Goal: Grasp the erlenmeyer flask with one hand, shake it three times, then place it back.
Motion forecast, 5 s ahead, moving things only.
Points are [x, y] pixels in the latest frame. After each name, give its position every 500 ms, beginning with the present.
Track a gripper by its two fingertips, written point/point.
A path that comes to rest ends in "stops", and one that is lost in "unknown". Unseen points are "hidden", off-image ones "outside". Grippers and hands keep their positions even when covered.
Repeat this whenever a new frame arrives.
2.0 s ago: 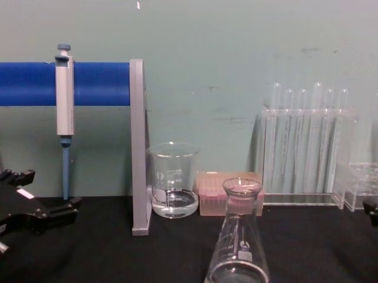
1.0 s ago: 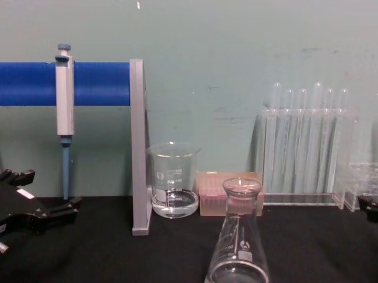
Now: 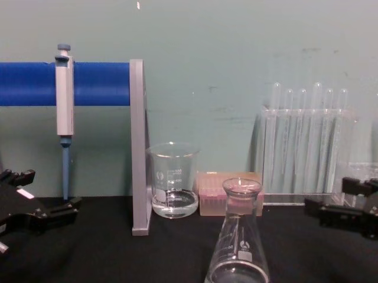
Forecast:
glass erlenmeyer flask: [239, 245] [239, 245] [239, 245] [239, 245] [239, 245] [239, 245] [239, 245] [240, 245] [240, 245] [242, 225] [247, 194]
robot's right gripper: [306, 204]/[343, 184] [269, 222]/[305, 199] [238, 224]/[273, 198] [217, 221]/[252, 196] [208, 219]/[244, 194] [204, 219]/[240, 194] [207, 217]/[238, 195] [215, 210]/[231, 199] [215, 210]/[231, 199] [219, 185]/[235, 175] [224, 141]/[242, 133]

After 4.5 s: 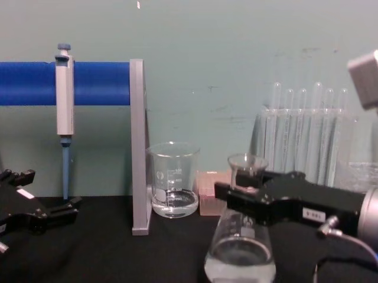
glass erlenmeyer flask: [242, 225] [247, 194] [251, 162] [256, 142] [257, 142] [253, 143] [238, 148] [222, 153] [195, 167] [173, 186] [169, 191]
robot's right gripper: [219, 185]/[235, 175] [224, 141]/[242, 133] [230, 115]/[248, 107] [236, 96]/[254, 89] [238, 98]/[256, 92] [236, 99]/[255, 92] [232, 100]/[250, 93] [206, 102]/[225, 95] [165, 116]/[185, 107] [138, 129]/[159, 118] [132, 136]/[153, 123]

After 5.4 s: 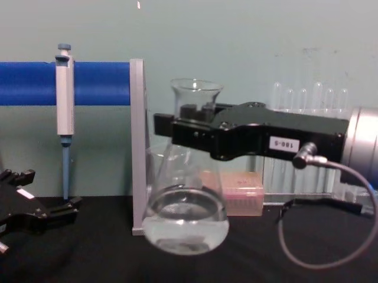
glass erlenmeyer flask: [188, 172] [234, 146] [279, 133] [302, 131] [292, 133] [248, 148] [208, 166] [181, 182] [183, 180] [215, 162] [255, 144]
robot's right gripper: [161, 119]/[181, 109] [213, 101]/[231, 94] [261, 92]/[280, 86] [286, 91]/[304, 86] [274, 93]/[293, 87] [227, 100]/[245, 93] [180, 115]/[199, 106] [149, 128]/[169, 116] [148, 128]/[168, 116] [188, 111]/[207, 103] [235, 100]/[253, 93]

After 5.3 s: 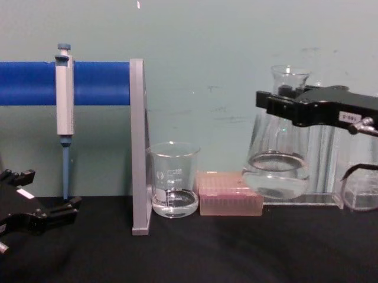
glass erlenmeyer flask: [280, 136] [300, 133] [284, 137] [263, 143] [237, 150] [230, 154] [221, 173] [221, 190] [222, 208] [222, 225] [224, 239]
robot's right gripper: [260, 96]/[278, 89] [286, 93]/[304, 87] [275, 96]/[293, 90] [240, 97]/[258, 91] [213, 102]/[231, 95] [207, 108]/[225, 100] [198, 126]/[216, 118] [199, 147]/[216, 138] [199, 167]/[216, 158] [199, 186]/[216, 175] [200, 202]/[216, 191]

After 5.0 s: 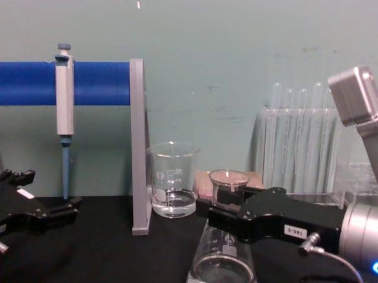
glass erlenmeyer flask: [224, 239] [225, 245] [226, 247] stops
robot's right gripper: [200, 202]/[216, 191] [200, 209]/[217, 198] [201, 212]/[217, 202] [201, 213]/[217, 202] [195, 218]/[222, 201] [191, 222]/[228, 198] [202, 220]/[237, 195] [231, 229]/[262, 200] [271, 220]/[301, 192] [301, 170]/[341, 156] [300, 183]/[342, 172]

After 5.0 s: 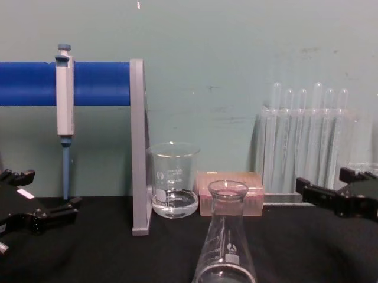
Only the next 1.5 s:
robot's right gripper: [300, 183]/[342, 172] [299, 193]/[341, 182] stops

